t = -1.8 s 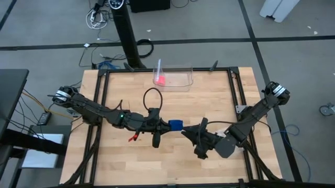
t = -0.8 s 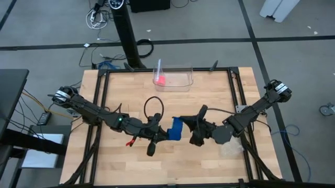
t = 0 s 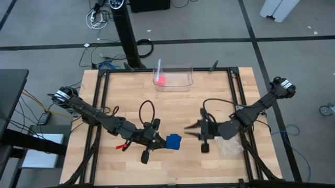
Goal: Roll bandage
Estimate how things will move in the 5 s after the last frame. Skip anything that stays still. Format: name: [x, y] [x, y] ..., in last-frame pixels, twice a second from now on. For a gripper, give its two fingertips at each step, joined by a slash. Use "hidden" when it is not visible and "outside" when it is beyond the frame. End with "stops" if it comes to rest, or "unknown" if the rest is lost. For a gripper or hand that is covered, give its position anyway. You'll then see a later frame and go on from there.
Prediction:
blue bandage roll: [173, 142] [173, 143] [173, 143] [173, 142] [172, 139] [173, 135] [173, 132] [173, 132] [174, 128] [176, 116] [176, 111]
robot's left gripper: [171, 146]/[171, 146] [170, 147]/[170, 148] [170, 147]/[170, 148] [170, 149]/[169, 149] [171, 141]/[171, 142] [172, 138]/[172, 139] [172, 135]/[172, 136] [172, 135]/[172, 136] [172, 136]/[172, 137] [175, 114]/[175, 115] [175, 112]/[175, 113]
robot's right gripper: [185, 133]/[185, 129] [182, 143]/[182, 136] [180, 136]/[180, 134] [178, 126]/[178, 126] [179, 137]/[179, 137] [179, 138]/[179, 138] [179, 137]/[178, 135] [188, 138]/[187, 133] [184, 132]/[184, 132] [184, 127]/[185, 124] [181, 119]/[181, 117]

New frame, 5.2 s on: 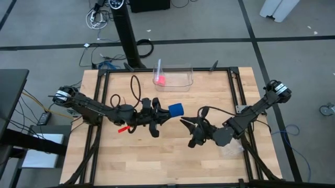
blue bandage roll: [176, 110] [176, 112] [176, 112] [165, 117] [154, 122] [147, 125] hidden hidden hidden hidden hidden
robot's left gripper: [175, 113]/[175, 113] [175, 115]/[175, 116] [175, 116]/[176, 117] [172, 122]/[172, 123] [154, 125]/[154, 125] [144, 127]/[144, 128] [147, 125]/[147, 128] [146, 126]/[146, 127] [144, 124]/[144, 125] [147, 127]/[147, 129] [149, 126]/[149, 127]
robot's right gripper: [181, 120]/[181, 118] [175, 116]/[175, 115] [175, 117]/[175, 117] [179, 124]/[179, 123] [184, 135]/[184, 134] [182, 132]/[183, 131] [181, 135]/[181, 132] [181, 135]/[181, 132] [181, 136]/[181, 133] [181, 137]/[181, 134] [180, 134]/[180, 132]

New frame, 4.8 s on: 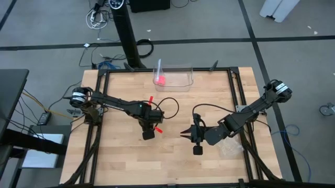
robot's left gripper: [149, 126]/[149, 128] [148, 124]/[149, 127] [148, 124]/[149, 125] [148, 121]/[149, 125] [157, 124]/[157, 125] [157, 128]/[157, 128] [159, 128]/[160, 129] [159, 127]/[159, 129] [159, 127]/[159, 128] [159, 125]/[159, 128] [162, 125]/[162, 125]
robot's right gripper: [181, 135]/[181, 133] [180, 134]/[180, 132] [180, 134]/[180, 132] [179, 134]/[179, 132] [167, 127]/[167, 127] [162, 124]/[162, 124] [161, 125]/[161, 125] [162, 126]/[162, 126] [162, 127]/[162, 127] [162, 128]/[162, 128] [165, 133]/[165, 133]

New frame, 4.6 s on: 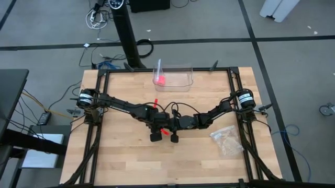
robot's left gripper: [159, 126]/[159, 128] [163, 125]/[163, 126] [163, 129]/[163, 129] [163, 130]/[163, 130] [163, 128]/[163, 130] [166, 125]/[166, 127] [167, 126]/[167, 126] [169, 135]/[169, 135] [166, 136]/[166, 136] [169, 142]/[169, 143] [168, 142]/[168, 143]
robot's right gripper: [162, 128]/[162, 128] [164, 133]/[164, 133] [165, 132]/[165, 128] [164, 133]/[164, 129] [165, 134]/[165, 131] [166, 134]/[166, 131] [167, 135]/[167, 130] [188, 140]/[188, 137] [207, 145]/[207, 142] [221, 136]/[223, 132] [218, 135]/[219, 131]

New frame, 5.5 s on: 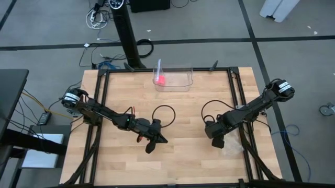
clear plastic bag: [228, 141] [228, 141] [218, 135] [202, 127] [194, 120] [189, 115] [189, 115] [188, 116] [187, 119] [185, 122] [184, 123]
robot's left gripper: [167, 142]/[167, 142] [167, 142]/[167, 142] [170, 138]/[170, 138] [174, 126]/[174, 128] [179, 116]/[180, 120] [181, 112]/[183, 117] [183, 112]/[184, 115] [182, 112]/[182, 112] [182, 123]/[182, 123] stops
robot's right gripper: [216, 137]/[216, 133] [219, 136]/[219, 132] [217, 134]/[217, 134] [199, 120]/[199, 120] [189, 113]/[189, 113] [189, 112]/[189, 112] [188, 112]/[188, 112] [187, 117]/[187, 115] [185, 123]/[185, 120] stops

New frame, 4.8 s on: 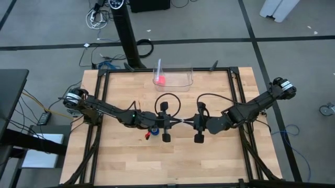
clear plastic bag: [184, 124] [184, 123] [181, 116] [174, 113] [172, 115] [173, 115] [169, 117] [158, 118] [145, 108] [141, 106] [142, 107]
robot's left gripper: [182, 121]/[182, 121] [181, 121]/[181, 121] [174, 112]/[174, 112] [160, 111]/[160, 111] [158, 112]/[158, 112] [160, 113]/[160, 113] [166, 114]/[166, 114] [155, 106]/[155, 106] [145, 100]/[145, 100] stops
robot's right gripper: [184, 121]/[184, 121] [185, 122]/[185, 122] [191, 123]/[192, 118] [194, 122]/[194, 117] [189, 120]/[190, 116] [186, 115]/[186, 115] [171, 114]/[171, 114] [176, 114]/[176, 111] [172, 129]/[173, 122] [158, 129]/[159, 123] [153, 130]/[154, 124]

